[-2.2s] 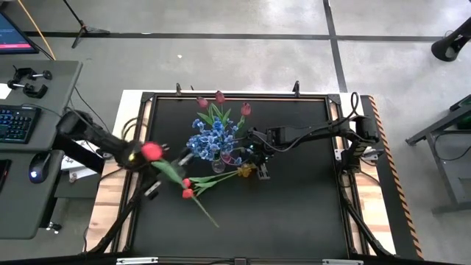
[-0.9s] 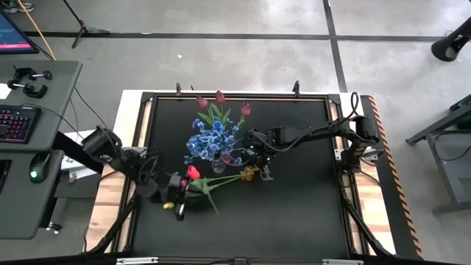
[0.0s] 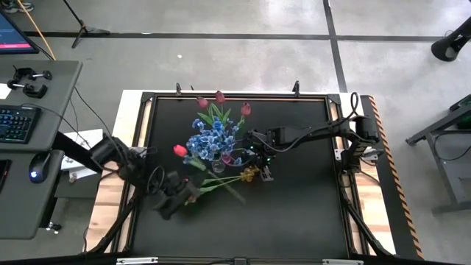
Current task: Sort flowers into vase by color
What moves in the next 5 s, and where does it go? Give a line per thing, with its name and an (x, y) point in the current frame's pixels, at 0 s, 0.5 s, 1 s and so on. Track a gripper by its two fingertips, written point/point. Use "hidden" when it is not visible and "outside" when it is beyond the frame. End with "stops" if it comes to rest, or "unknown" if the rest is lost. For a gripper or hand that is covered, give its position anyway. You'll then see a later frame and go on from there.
red tulip: (204, 169) (203, 162) (205, 154) (205, 154) (205, 160) (209, 170) (203, 174) (202, 174) (202, 177) (202, 180) (202, 181)
left gripper: (207, 172)/(209, 174) (204, 164)/(207, 166) (207, 157)/(210, 159) (208, 158)/(211, 160) (210, 165)/(213, 167) (216, 175)/(220, 178) (213, 178)/(224, 186) (210, 183)/(223, 196) (207, 194)/(218, 209) (205, 205)/(213, 222) (201, 201)/(207, 217)

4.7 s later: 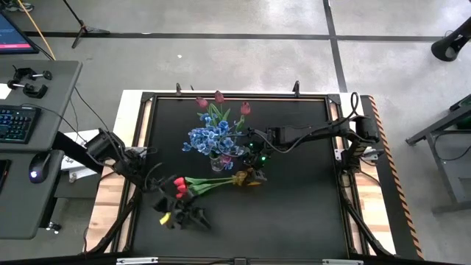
red tulip: (202, 181) (202, 181) (202, 182) (201, 181) (201, 181) (201, 181) (201, 181) (202, 184) (203, 189) (204, 199) (204, 204)
red tulip: (203, 185) (203, 185) (203, 185) (203, 184) (202, 183) (202, 183) (202, 183) (202, 185) (203, 191) (202, 202) (202, 207)
red tulip: (202, 188) (202, 188) (202, 188) (202, 187) (202, 187) (202, 187) (202, 186) (202, 187) (203, 193) (202, 205) (203, 211)
amber glass vase: (246, 177) (246, 177) (246, 177) (244, 174) (244, 173) (244, 173) (244, 173) (244, 175) (246, 186) (245, 196) (242, 200)
left gripper: (204, 210)/(210, 227) (199, 196)/(204, 210) (194, 182)/(198, 192) (200, 171)/(203, 188) (205, 169)/(206, 188) (207, 172)/(207, 188) (206, 174)/(206, 188) (206, 181)/(207, 185) (211, 187)/(212, 190) (214, 198)/(214, 201) (215, 204)/(215, 207)
right gripper: (246, 173)/(248, 183) (246, 173)/(248, 183) (246, 173)/(248, 183) (244, 170)/(246, 180) (244, 169)/(246, 178) (244, 169)/(246, 178) (244, 169)/(246, 178) (244, 170)/(246, 180) (246, 181)/(248, 191) (245, 191)/(247, 201) (240, 196)/(243, 206)

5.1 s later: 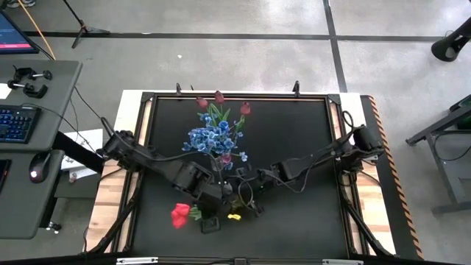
red tulip: (205, 205) (205, 200) (212, 202) (219, 199) (214, 202) (208, 198) (202, 199) (205, 185) (231, 170) (249, 146) (259, 136)
red tulip: (202, 208) (200, 203) (203, 209) (204, 201) (203, 208) (203, 211) (201, 208) (202, 194) (229, 174) (243, 151) (253, 140)
red tulip: (203, 212) (202, 207) (207, 209) (208, 205) (208, 210) (209, 210) (208, 206) (208, 196) (233, 176) (245, 148) (255, 139)
amber glass vase: (241, 201) (239, 202) (238, 202) (237, 201) (235, 202) (235, 202) (236, 201) (241, 196) (266, 185) (277, 170) (279, 172)
left gripper: (215, 205)/(216, 208) (212, 202)/(213, 205) (216, 203)/(216, 206) (220, 199)/(221, 202) (213, 202)/(214, 208) (210, 194)/(212, 210) (213, 183)/(216, 200) (204, 151)/(202, 168) (228, 173)/(229, 192) (234, 174)/(233, 190) (228, 168)/(228, 182)
right gripper: (238, 197)/(241, 206) (237, 197)/(240, 207) (236, 197)/(239, 207) (236, 197)/(238, 206) (236, 198)/(238, 208) (236, 197)/(238, 207) (235, 197)/(238, 206) (240, 191)/(241, 201) (265, 179)/(263, 189) (275, 164)/(271, 173) (277, 166)/(273, 175)

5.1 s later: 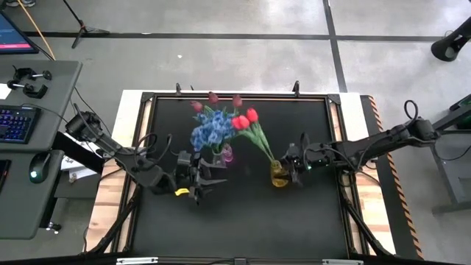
red tulip: (261, 135) (261, 132) (261, 130) (259, 131) (257, 132) (255, 134) (252, 136) (249, 138) (242, 135) (247, 134) (246, 133)
red tulip: (255, 138) (253, 136) (252, 134) (254, 134) (257, 135) (255, 136) (250, 137) (244, 139) (241, 138) stops
amber glass vase: (279, 174) (277, 173) (275, 172) (270, 169) (265, 167) (259, 167) (254, 167) (249, 168) stops
right gripper: (277, 168)/(274, 177) (276, 166)/(273, 176) (274, 165)/(272, 175) (269, 162)/(267, 173) (264, 159)/(262, 170) (259, 158)/(257, 170) (254, 159)/(252, 170) (249, 160)/(247, 171) (248, 158)/(246, 169) (247, 155)/(246, 171) (252, 148)/(250, 169)

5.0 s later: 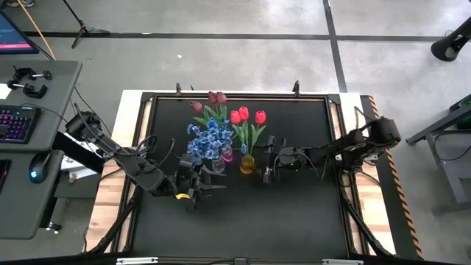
left gripper: (226, 175)/(226, 187) (206, 169)/(206, 175) (188, 161)/(187, 163) (182, 155)/(181, 157) (188, 155)/(188, 157) (191, 155)/(191, 157) (193, 155)/(193, 157) (193, 155)/(193, 157) (188, 149)/(188, 151) (182, 144)/(182, 146) (184, 149)/(184, 152)
right gripper: (252, 148)/(250, 169) (266, 142)/(264, 158) (273, 137)/(272, 147) (273, 143)/(274, 150) (280, 156)/(282, 163) (286, 159)/(287, 163) (290, 162)/(291, 164) (290, 165)/(291, 166) (296, 160)/(297, 162) stops

